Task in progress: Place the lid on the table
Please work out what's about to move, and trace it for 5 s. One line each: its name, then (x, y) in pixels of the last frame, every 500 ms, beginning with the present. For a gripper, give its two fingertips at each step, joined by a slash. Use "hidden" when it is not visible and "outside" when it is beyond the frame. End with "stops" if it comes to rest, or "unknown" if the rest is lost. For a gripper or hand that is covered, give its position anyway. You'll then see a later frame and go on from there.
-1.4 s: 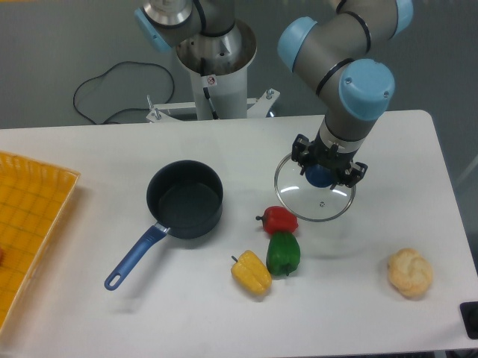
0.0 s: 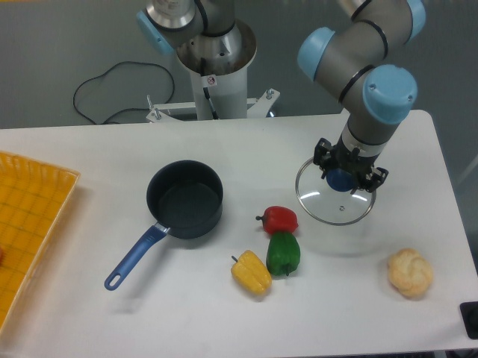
glass lid with blue knob: (335, 191) (343, 200) (351, 208) (350, 211) (348, 216) stops
gripper: (348, 189)/(330, 180) (354, 196)/(337, 187) (362, 208)/(345, 199) (361, 210)/(345, 201) (359, 213)/(343, 205) (358, 216)/(341, 207) (362, 216)/(339, 205) (361, 219)/(339, 207) (368, 221)/(334, 204) (379, 218)/(342, 200) (391, 211)/(352, 193)

